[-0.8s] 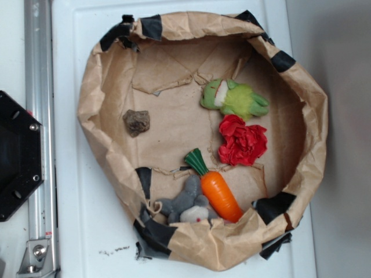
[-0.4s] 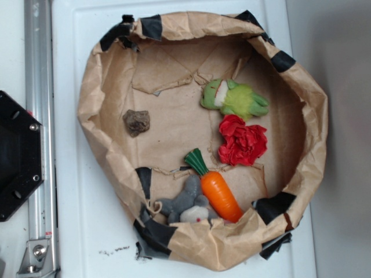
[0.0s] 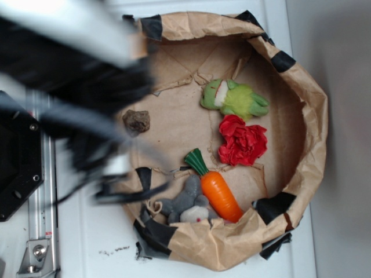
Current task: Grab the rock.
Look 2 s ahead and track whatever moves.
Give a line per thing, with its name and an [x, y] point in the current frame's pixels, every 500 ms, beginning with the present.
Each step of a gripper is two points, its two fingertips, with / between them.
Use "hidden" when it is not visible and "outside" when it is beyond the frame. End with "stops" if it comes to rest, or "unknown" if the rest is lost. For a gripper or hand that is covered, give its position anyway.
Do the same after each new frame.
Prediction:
black robot gripper: [111, 84]/[96, 152] [126, 86]/[111, 147] [126, 94]/[117, 149] [135, 94]/[129, 148] [139, 101]/[136, 141]

